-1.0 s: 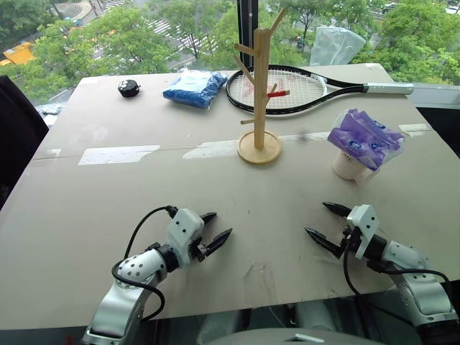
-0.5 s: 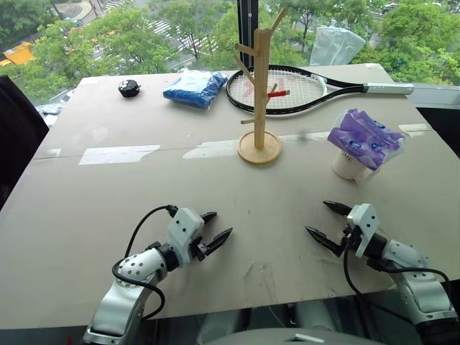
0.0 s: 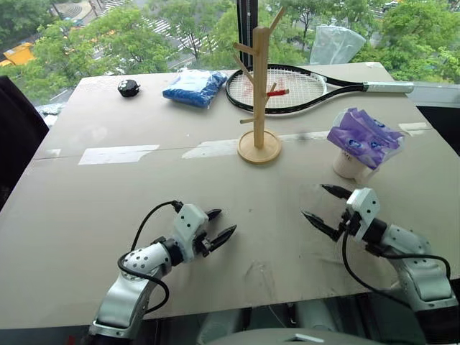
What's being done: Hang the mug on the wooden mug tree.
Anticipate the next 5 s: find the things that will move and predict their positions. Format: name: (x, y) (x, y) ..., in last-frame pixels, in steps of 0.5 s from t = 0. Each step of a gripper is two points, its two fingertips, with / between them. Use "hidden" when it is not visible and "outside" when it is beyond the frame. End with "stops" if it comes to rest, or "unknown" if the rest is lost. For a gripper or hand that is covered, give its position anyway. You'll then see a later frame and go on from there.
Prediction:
purple tissue pack: (366, 139) (368, 137) (369, 135) (372, 132) (386, 156) (400, 181) (423, 197) (427, 196) (425, 197) (416, 199) (414, 198)
pale pink mug: (358, 156) (358, 156) (358, 156) (358, 156) (358, 156) (358, 156) (358, 156) (354, 159) (335, 163) (310, 136) (298, 125)
left gripper: (222, 210)/(236, 225) (237, 188)/(252, 206) (252, 166)/(267, 188) (264, 148)/(280, 173) (275, 154)/(288, 180) (285, 160)/(295, 187) (293, 167)/(301, 193) (288, 167)/(297, 193) (276, 163)/(288, 186) (244, 156)/(264, 172) (237, 152)/(259, 167)
right gripper: (321, 185)/(301, 211) (334, 166)/(319, 186) (348, 147)/(337, 160) (361, 132)/(352, 139) (367, 148)/(355, 156) (373, 165)/(358, 173) (376, 175)/(353, 186) (375, 172)/(361, 178) (356, 163)/(351, 168) (331, 114)/(329, 121) (314, 99)/(312, 106)

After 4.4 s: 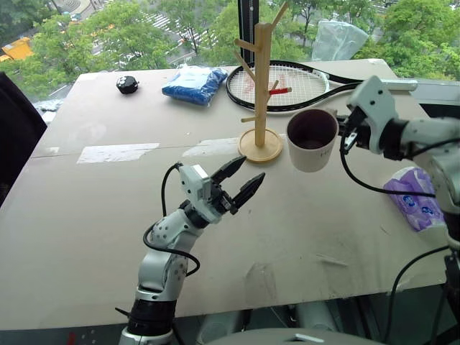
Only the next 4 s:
pale pink mug: (313, 139) (300, 127) (288, 116) (278, 106) (276, 106) (285, 112) (287, 115) (279, 118) (276, 119)
left gripper: (246, 157)/(265, 172) (238, 153)/(260, 168) (231, 150)/(254, 163) (227, 145)/(252, 157) (227, 143)/(252, 154) (228, 141)/(253, 153) (229, 142)/(254, 154) (227, 144)/(252, 155) (225, 145)/(249, 156)
right gripper: (334, 117)/(332, 124) (318, 102)/(315, 109) (301, 87)/(299, 93) (289, 74)/(286, 80) (290, 63)/(285, 80) (293, 54)/(287, 85) (298, 56)/(292, 88) (309, 60)/(299, 92) (321, 84)/(310, 112)

